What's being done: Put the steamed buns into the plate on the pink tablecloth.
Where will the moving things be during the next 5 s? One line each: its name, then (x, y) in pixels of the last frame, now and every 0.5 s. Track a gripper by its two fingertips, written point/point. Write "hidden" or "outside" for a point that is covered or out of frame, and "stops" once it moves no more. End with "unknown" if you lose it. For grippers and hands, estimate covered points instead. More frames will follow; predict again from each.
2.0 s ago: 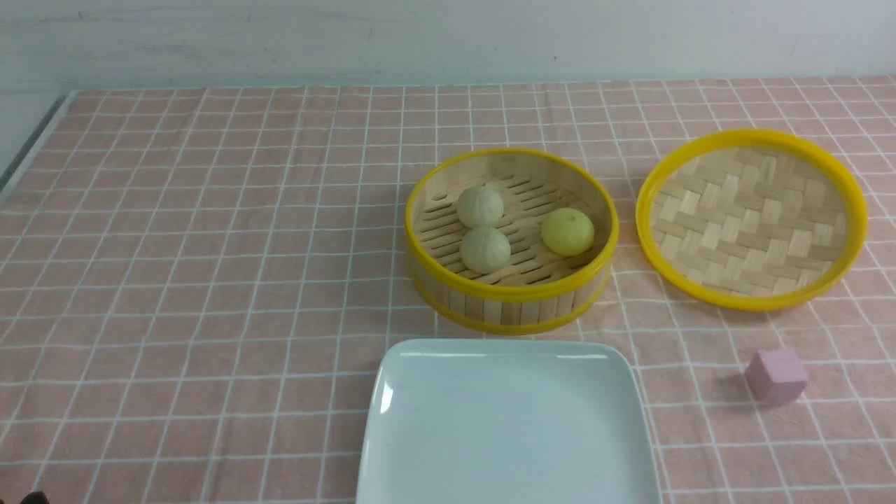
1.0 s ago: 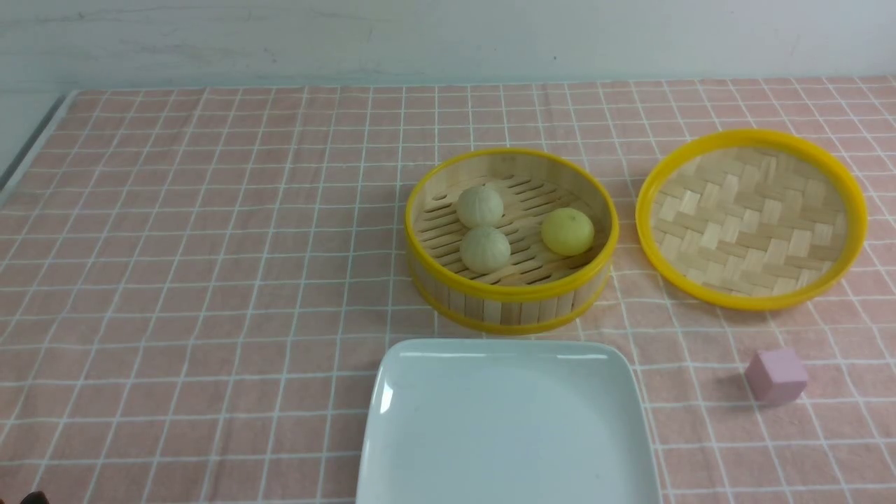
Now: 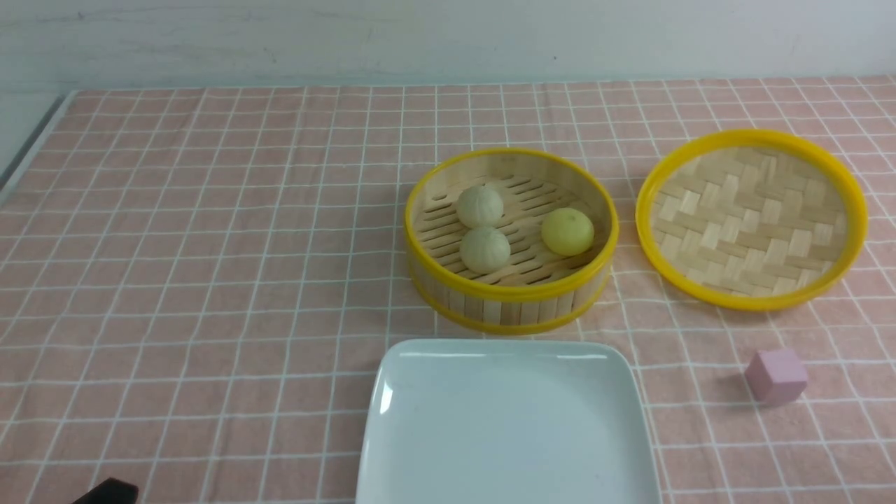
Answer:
yellow steamed bun: (567, 231) (567, 231) (567, 231) (567, 231) (567, 232) (570, 237) (623, 123) (601, 407) (556, 430) stops
robot's left gripper: outside/(114, 491) (51, 446)/(53, 445) outside outside outside outside outside outside outside (118, 467)/(131, 460) (300, 293)/(300, 293)
robot's right gripper: outside outside (778, 366)/(782, 367) (574, 215)/(596, 210) (551, 231)/(571, 218) (555, 232)/(557, 231) (623, 107)/(625, 106) (595, 380)/(597, 379) (532, 424)/(559, 405) (697, 303)/(716, 286) (865, 430)/(865, 430)

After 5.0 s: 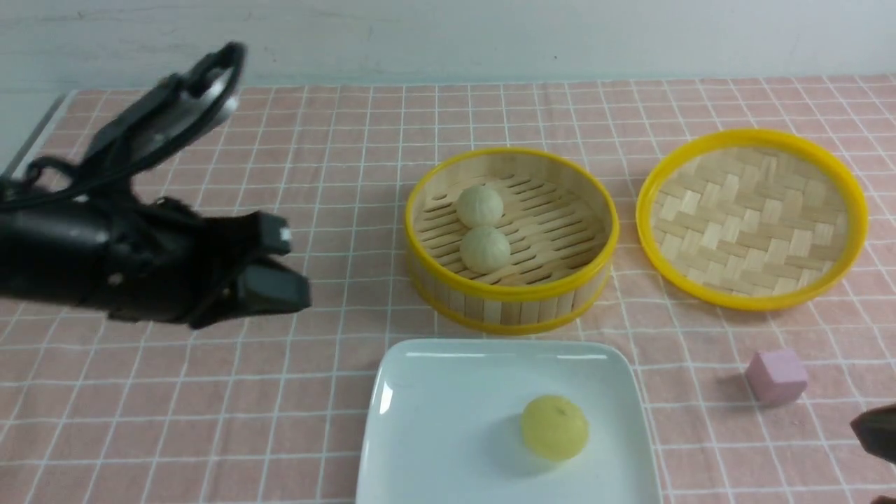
white steamed bun: (484, 249) (485, 250) (487, 251) (445, 192) (468, 412) (473, 426) stops
white steamed bun: (480, 207) (480, 207) (480, 207) (480, 207) (480, 207) (480, 207) (480, 207) (477, 209) (405, 89) (402, 427) (438, 477)
robot's left gripper: (300, 293)/(300, 293) (477, 234)/(516, 231) (488, 243)/(502, 243) (447, 178)/(450, 178) (460, 391)/(475, 393) (471, 286)/(493, 285) (478, 184)/(509, 180) (470, 202)/(475, 202) (400, 34)/(404, 34) (406, 449)/(410, 448) (430, 463)/(437, 462)
robot's right gripper: (865, 430)/(865, 430) (854, 417)/(855, 416) (852, 416)/(854, 414) (851, 416)/(855, 413) (850, 415)/(854, 412) (849, 416)/(855, 412) (841, 413)/(849, 407) (840, 413)/(848, 407) (838, 415)/(848, 408) (836, 417)/(847, 409) (831, 412)/(844, 403)

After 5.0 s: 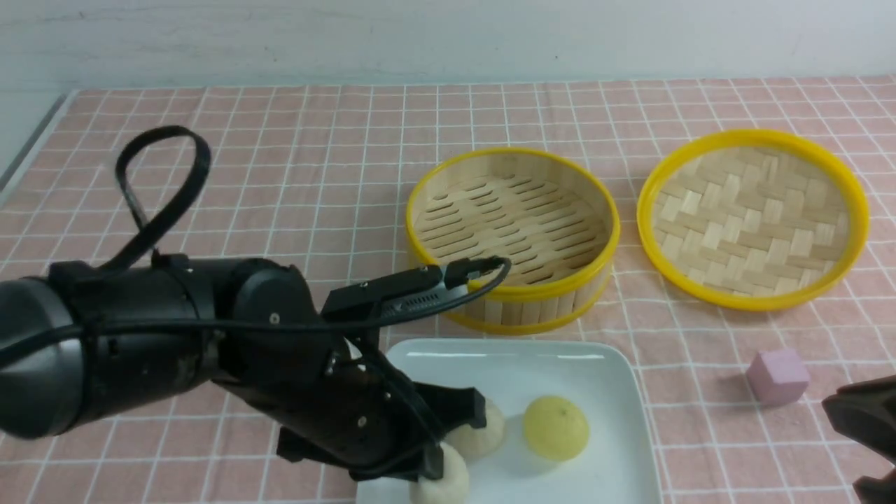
white steamed bun: (438, 477) (427, 503) stops
robot's left gripper: (430, 463)/(437, 462) (409, 455)/(465, 449) (407, 390)/(418, 391) (413, 387)/(413, 387) (406, 383)/(407, 384) (408, 363)/(411, 364) (324, 277)/(327, 278) (128, 267)/(133, 268) (6, 362)/(13, 363) outside (91, 419)/(97, 419)
robot's right gripper: (831, 412)/(844, 403) outside outside outside outside outside outside outside outside stops

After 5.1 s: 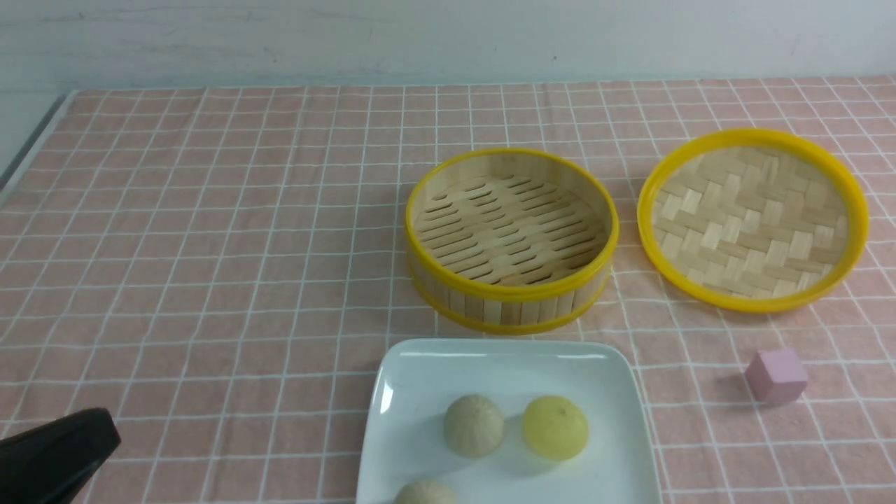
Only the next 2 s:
robot's left gripper: (94, 424)/(100, 425) (99, 445)/(106, 445) (25, 501)/(37, 499) outside outside

